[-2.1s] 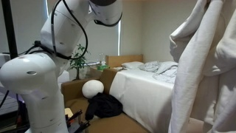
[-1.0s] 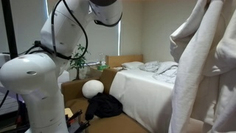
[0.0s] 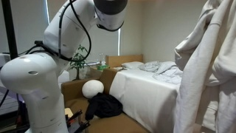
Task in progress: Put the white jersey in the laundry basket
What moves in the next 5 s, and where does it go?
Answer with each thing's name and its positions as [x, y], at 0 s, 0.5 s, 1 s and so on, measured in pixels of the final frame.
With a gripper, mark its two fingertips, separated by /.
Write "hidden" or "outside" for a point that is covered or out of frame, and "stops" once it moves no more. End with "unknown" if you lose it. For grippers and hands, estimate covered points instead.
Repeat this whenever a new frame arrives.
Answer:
white jersey: [212, 74] [217, 78] [220, 83] [220, 89] [220, 96] [221, 102] [221, 106] [222, 111] [222, 115] [223, 121] [227, 126]

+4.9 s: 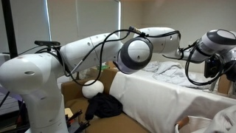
white jersey: [226, 126] [227, 129] [227, 129] [227, 129] [225, 132] hidden hidden hidden hidden hidden hidden
gripper: outside outside outside outside outside outside outside outside/[225, 114] [230, 92]/[213, 97] [227, 78]/[208, 83] [224, 68]/[205, 73]

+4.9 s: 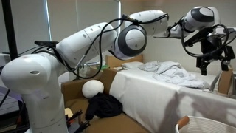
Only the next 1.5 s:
gripper: [225, 71]/[206, 75] [222, 61]/[202, 65] [223, 53]/[202, 57] [225, 51]/[204, 55]

